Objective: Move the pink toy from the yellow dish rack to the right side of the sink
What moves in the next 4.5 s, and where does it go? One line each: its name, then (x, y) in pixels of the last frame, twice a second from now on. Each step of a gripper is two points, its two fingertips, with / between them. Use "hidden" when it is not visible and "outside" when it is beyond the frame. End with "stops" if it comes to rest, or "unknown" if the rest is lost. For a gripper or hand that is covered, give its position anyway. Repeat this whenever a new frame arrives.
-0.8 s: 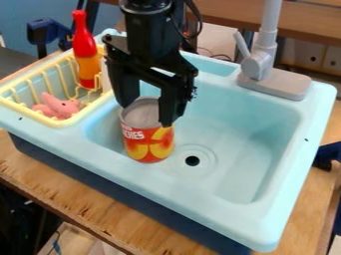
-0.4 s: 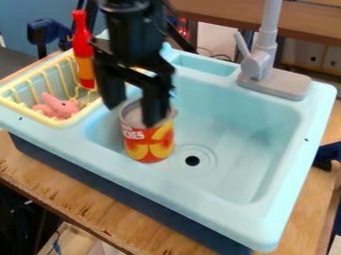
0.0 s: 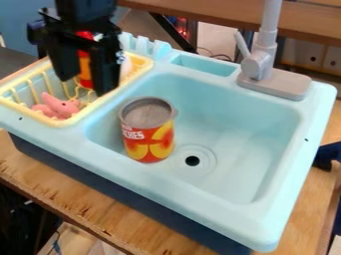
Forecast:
pink plush toy: (57, 107) (57, 107) (57, 107) (57, 107) (57, 109) (62, 92) (112, 73) (179, 93) (227, 115) (247, 138)
black robot gripper: (65, 80)/(101, 95) (37, 80)/(74, 95) (21, 86)/(58, 99) (37, 107)/(69, 117) (49, 116)/(67, 120) (56, 93)/(71, 99) (106, 75)/(120, 84) (169, 95)/(180, 103) (213, 116)/(226, 126) (230, 137)/(247, 154)

